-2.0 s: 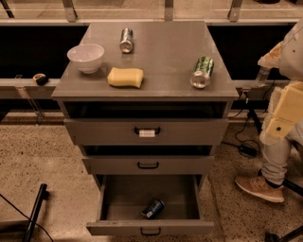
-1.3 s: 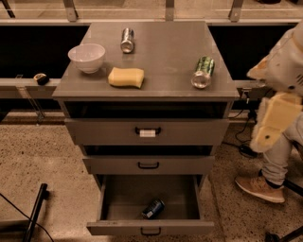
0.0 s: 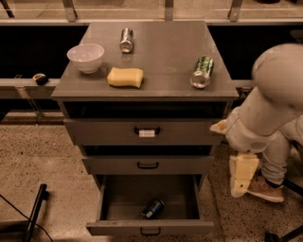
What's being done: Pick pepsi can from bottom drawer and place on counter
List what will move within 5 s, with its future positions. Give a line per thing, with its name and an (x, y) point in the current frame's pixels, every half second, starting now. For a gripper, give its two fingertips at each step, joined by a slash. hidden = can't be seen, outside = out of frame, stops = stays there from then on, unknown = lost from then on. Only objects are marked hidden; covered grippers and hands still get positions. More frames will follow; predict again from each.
robot gripper with yellow fingers: (211, 128)/(236, 195) (204, 144)/(239, 205) (194, 153)/(235, 211) (181, 159)/(220, 215) (172, 160)/(210, 211) (165, 159)/(202, 204) (157, 157)/(194, 198) (151, 161)/(187, 197) (144, 164)/(180, 196) (138, 170)/(173, 197) (130, 181)/(168, 199)

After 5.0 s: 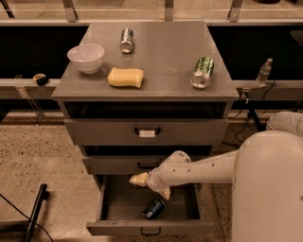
robot gripper with yellow fingers: (130, 181)/(168, 199) (134, 181)/(171, 200) (141, 182)/(177, 201) (143, 186)/(177, 204) (142, 190)/(176, 207) (142, 192)/(174, 209) (142, 194)/(173, 212) (143, 195)/(173, 213) (144, 197)/(174, 215) (145, 199)/(172, 216) (146, 201)/(170, 216)

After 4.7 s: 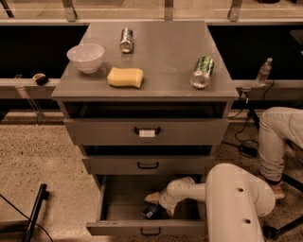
blue pepsi can: (153, 209) (153, 210) (154, 210) (154, 211) (155, 211) (155, 212) (154, 211) (153, 209) (155, 205) (157, 201) (157, 197)
robot gripper with yellow fingers: (145, 199)/(171, 216) (147, 201)/(169, 215) (148, 203)/(167, 215) (150, 204)/(166, 214) (150, 205)/(166, 214) (150, 205)/(166, 215) (150, 204)/(165, 214) (151, 202)/(163, 212) (153, 197)/(163, 208) (156, 192)/(165, 203) (158, 189)/(166, 199)

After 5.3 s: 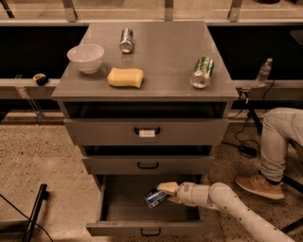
blue pepsi can: (157, 196) (157, 192) (158, 190) (160, 185) (170, 169) (180, 151) (186, 130) (186, 112) (185, 99) (184, 90) (183, 80)
robot gripper with yellow fingers: (158, 188)/(166, 198) (158, 184)/(165, 193) (160, 183)/(166, 190) (162, 179)/(168, 185) (172, 164)/(178, 168) (182, 146)/(186, 150) (187, 124)/(191, 129) (184, 106)/(190, 109) (181, 93)/(189, 96) (178, 84)/(188, 85) (175, 75)/(187, 75)

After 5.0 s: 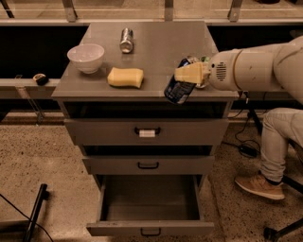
blue pepsi can: (183, 80) (182, 73) (181, 69) (181, 66) (179, 62) (175, 61) (175, 65) (175, 66) (175, 69) stops
robot gripper with yellow fingers: (175, 75)/(187, 75) (173, 68)/(186, 67) (173, 64)/(186, 62) (172, 61)/(186, 59) (169, 57)/(184, 55) (165, 57)/(180, 54) (164, 61)/(179, 57) (163, 62)/(180, 56) (162, 62)/(181, 55) (153, 65)/(189, 45) (154, 60)/(192, 41)

